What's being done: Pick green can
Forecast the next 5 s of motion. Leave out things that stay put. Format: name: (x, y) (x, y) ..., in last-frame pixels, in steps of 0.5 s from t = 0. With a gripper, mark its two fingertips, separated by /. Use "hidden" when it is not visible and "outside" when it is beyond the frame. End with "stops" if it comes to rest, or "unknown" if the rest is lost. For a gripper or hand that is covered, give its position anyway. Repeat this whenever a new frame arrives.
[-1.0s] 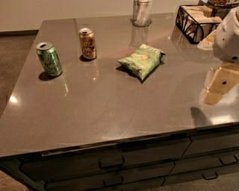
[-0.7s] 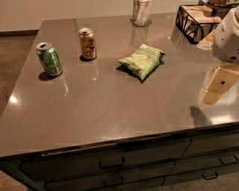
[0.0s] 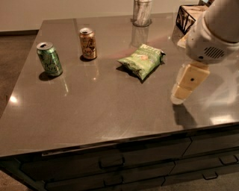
robot gripper: (176, 102)/(179, 44) (146, 98)/(158, 43) (117, 93)/(135, 42) (97, 87)/(117, 41) (84, 82)/(105, 40) (75, 77)/(96, 39) (65, 73)/(86, 37) (51, 75)/(73, 40) (37, 76)/(59, 44) (28, 70)/(50, 42) (31, 61)/(48, 41)

